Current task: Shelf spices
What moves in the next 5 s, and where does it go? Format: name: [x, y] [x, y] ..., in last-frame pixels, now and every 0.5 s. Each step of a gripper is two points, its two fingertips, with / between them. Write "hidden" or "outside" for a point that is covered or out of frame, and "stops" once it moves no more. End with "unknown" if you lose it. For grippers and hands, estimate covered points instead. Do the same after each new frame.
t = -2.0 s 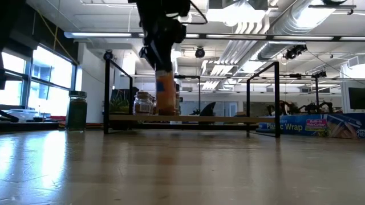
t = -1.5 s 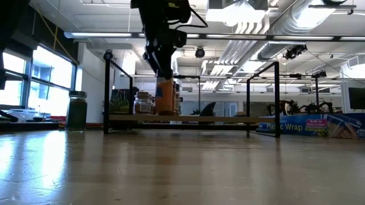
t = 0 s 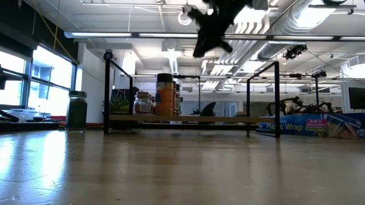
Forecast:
robot's left gripper: outside outside outside outside outside [102, 10]/outside [22, 7]/outside outside [8, 50]/outside [26, 50]/[14, 28] [27, 50]/[17, 29]
robot's right gripper: [194, 57]/[194, 57] [189, 84]/[190, 85] [183, 87]/[184, 87] [179, 89]/[179, 89] [183, 55]/[183, 56] [181, 30]/[181, 31] [179, 25]/[179, 25] outside outside outside outside

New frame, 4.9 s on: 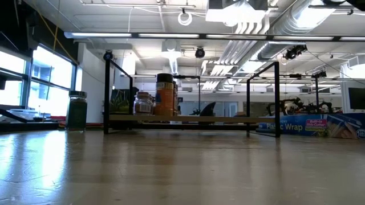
purple-label spice bottle: hidden hidden hidden hidden hidden [217, 20] [185, 46] [165, 76] [166, 87] stops
robot's left gripper: [27, 50]/[16, 29] [27, 51]/[18, 29] [20, 53]/[10, 32] [19, 53]/[9, 32] [17, 53]/[7, 32] [50, 51]/[51, 33] [70, 50]/[75, 35] stops
robot's right gripper: outside outside outside outside outside [273, 1]/[269, 19] [174, 28]/[183, 38] [166, 66]/[176, 71] [166, 71]/[176, 75] [162, 70]/[174, 75] [162, 70]/[173, 75]

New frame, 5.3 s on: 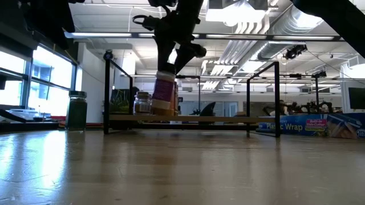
robot's left gripper: [69, 50]/[75, 35] [69, 50]/[75, 35] [68, 50]/[74, 34] [68, 50]/[73, 34] [67, 50]/[73, 34] [53, 46]/[50, 25] outside outside outside outside outside
robot's right gripper: [162, 70]/[174, 74] [162, 70]/[175, 75] [162, 70]/[177, 75] [164, 66]/[178, 71] [169, 29]/[180, 39] outside/[201, 9] [228, 15]/[224, 30] [227, 9]/[224, 26] [222, 10]/[222, 25] outside outside

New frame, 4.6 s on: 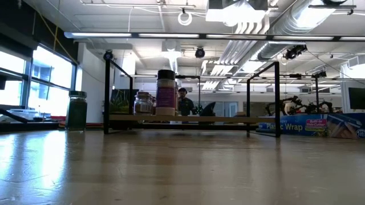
green herb jar with dark cap: hidden [182, 10] [202, 45] [210, 71] [206, 86] [202, 97] [200, 100] stops
robot's left gripper: outside [151, 2]/outside [206, 42]/[212, 34] [207, 75]/[211, 72] [201, 85]/[204, 83] [199, 89]/[202, 89] [199, 89]/[201, 89] [197, 87]/[198, 89] [197, 88]/[200, 88] [197, 87]/[197, 89] [200, 85]/[199, 88]

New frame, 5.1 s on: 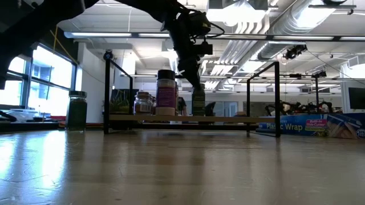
green oregano jar: [76, 111] [76, 111] [76, 111] [76, 111] [76, 111] [76, 111] [76, 111] [78, 112] [63, 104] [52, 85] [84, 102]
robot's left gripper: [199, 85]/[198, 89] [203, 73]/[205, 76] [182, 42]/[189, 38] [140, 20]/[150, 16] [74, 45]/[91, 44] [67, 83]/[76, 85] [72, 96]/[82, 98] [70, 102]/[78, 103] [53, 93]/[65, 94] [41, 75]/[50, 68] [66, 94]/[72, 89]

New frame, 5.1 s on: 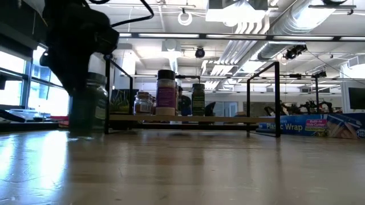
green oregano jar: [90, 105] [110, 108] [119, 107] [133, 106] [138, 105] [160, 104] [165, 104] [171, 104] [177, 104] [164, 104] [151, 103]
robot's left gripper: [75, 96]/[81, 92] [70, 98]/[77, 85] [101, 100]/[97, 99] [92, 87]/[87, 66] [129, 78]/[120, 65] [142, 82]/[131, 62] [150, 34]/[142, 21] [184, 34]/[166, 17] [192, 83]/[161, 79] [195, 73]/[172, 58] [180, 57]/[180, 57]

